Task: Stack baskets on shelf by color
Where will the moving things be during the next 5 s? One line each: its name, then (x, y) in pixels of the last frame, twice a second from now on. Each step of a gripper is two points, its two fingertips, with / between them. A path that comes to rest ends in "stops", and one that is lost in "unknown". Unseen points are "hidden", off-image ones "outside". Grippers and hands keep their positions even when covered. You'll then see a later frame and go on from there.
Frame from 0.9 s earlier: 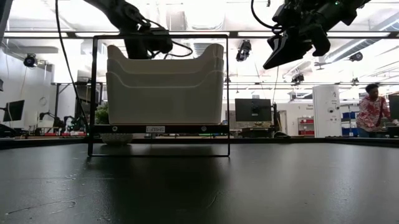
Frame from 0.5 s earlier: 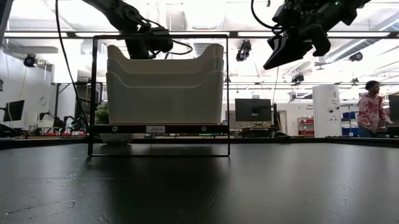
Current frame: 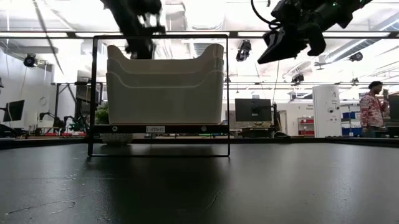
robot's left gripper: (156, 79)/(156, 79) (138, 36)/(138, 36) (109, 40)/(109, 40) (107, 59)/(107, 59) (107, 82)/(107, 82) (107, 92)/(107, 92) (106, 98)/(106, 98) stops
robot's right gripper: (259, 62)/(259, 62) (261, 62)/(261, 62) (287, 52)/(287, 52) (310, 26)/(310, 26) (300, 46)/(300, 47) (298, 53)/(298, 53) stops

